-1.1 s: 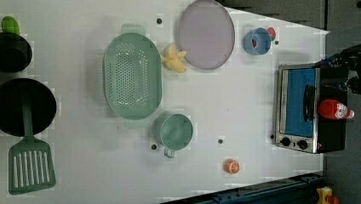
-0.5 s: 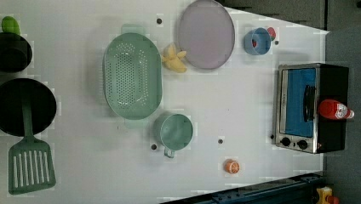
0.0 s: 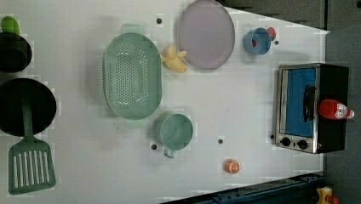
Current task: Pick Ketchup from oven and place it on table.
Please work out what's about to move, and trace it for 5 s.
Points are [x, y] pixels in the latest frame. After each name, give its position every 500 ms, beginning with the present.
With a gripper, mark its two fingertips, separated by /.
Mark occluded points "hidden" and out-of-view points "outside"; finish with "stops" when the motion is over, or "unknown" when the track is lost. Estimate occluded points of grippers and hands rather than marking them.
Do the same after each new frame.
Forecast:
red ketchup bottle: [335, 109] [335, 109] [335, 109] [337, 109] [343, 107] [325, 92] [303, 84] [264, 99] [231, 109] [235, 97] [235, 97]
black robot gripper: outside outside [346, 94]/[347, 118] [342, 96]/[344, 117] [350, 97]/[350, 111] [329, 80]/[336, 98] [304, 70]/[316, 91] [264, 87]/[274, 104] [231, 99]/[240, 113] [245, 80]/[259, 102] [283, 56]/[305, 86]

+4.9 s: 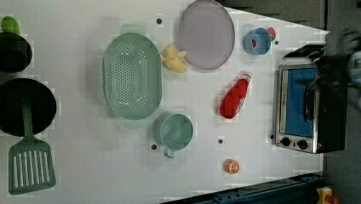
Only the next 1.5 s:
black robot gripper: [283, 56]/[305, 86] outside outside [331, 70]/[345, 97]

